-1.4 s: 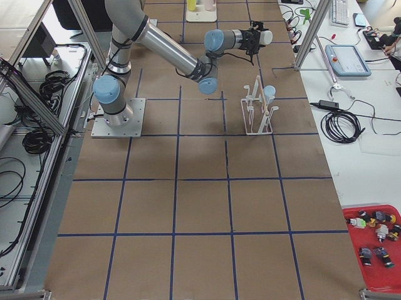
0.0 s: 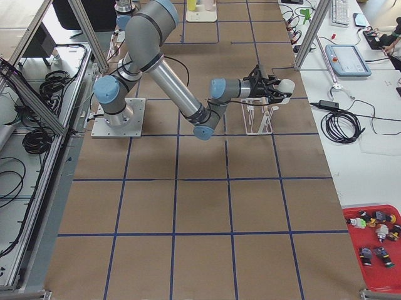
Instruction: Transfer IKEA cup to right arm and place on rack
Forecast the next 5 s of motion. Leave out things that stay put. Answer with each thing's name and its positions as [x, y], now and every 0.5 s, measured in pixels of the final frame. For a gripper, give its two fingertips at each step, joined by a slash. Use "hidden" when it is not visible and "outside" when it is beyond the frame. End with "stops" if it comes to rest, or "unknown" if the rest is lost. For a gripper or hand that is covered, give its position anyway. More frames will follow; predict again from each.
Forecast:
white cup: [285, 91] [284, 95] [282, 99] [280, 103] [277, 108] [274, 113] stops
robot's right gripper: [287, 83]/[292, 94] [287, 89]/[292, 100] [286, 93]/[290, 104] [283, 94]/[287, 105] [281, 95]/[285, 107] [281, 92]/[286, 107] [285, 82]/[291, 97] [281, 76]/[287, 92] [267, 66]/[271, 81] [240, 47]/[241, 63] [218, 33]/[220, 48]

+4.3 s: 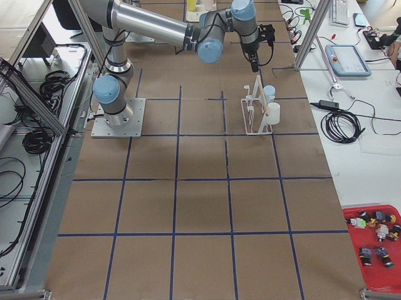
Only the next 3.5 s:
robot's right gripper: [254, 56]/[256, 71] [225, 38]/[227, 53] [213, 31]/[214, 45] [206, 35]/[206, 48] [203, 36]/[204, 48] [201, 37]/[201, 49] [202, 39]/[201, 51] [203, 40]/[202, 53]

